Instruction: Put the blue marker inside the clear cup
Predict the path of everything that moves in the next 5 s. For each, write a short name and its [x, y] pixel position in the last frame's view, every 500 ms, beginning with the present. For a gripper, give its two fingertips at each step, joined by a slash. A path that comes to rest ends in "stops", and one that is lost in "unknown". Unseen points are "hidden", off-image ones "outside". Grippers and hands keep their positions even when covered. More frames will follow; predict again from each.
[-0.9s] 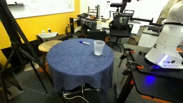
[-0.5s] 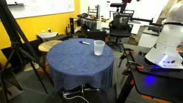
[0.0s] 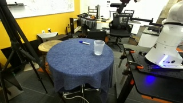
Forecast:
blue-capped marker: [84, 43] [84, 43] [84, 43] [84, 43] [84, 43] [84, 43] [84, 43] [84, 43] [85, 43] [85, 42] [84, 38]
gripper: [118, 15]/[117, 18] [111, 20]/[110, 23] [106, 23]/[104, 26] [103, 27]/[100, 29] [100, 30]/[97, 33] [97, 34]/[94, 37] [93, 36]/[90, 39] [89, 38]/[86, 41] [87, 41]/[84, 43] [85, 41]/[84, 42] [83, 38]/[83, 39]

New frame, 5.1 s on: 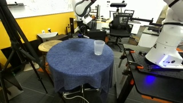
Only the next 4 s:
blue-capped marker: [83, 36] [85, 31] [89, 30] [95, 30] [97, 31] [96, 33] [96, 36] [98, 41] [99, 46]
gripper: [83, 36]/[83, 37] [85, 30]/[84, 30] [88, 30]/[88, 31] [95, 29]/[94, 30] [96, 27]/[96, 28] [95, 30]/[95, 30] [96, 35]/[96, 36] [96, 36]/[96, 38] [97, 34]/[96, 38]

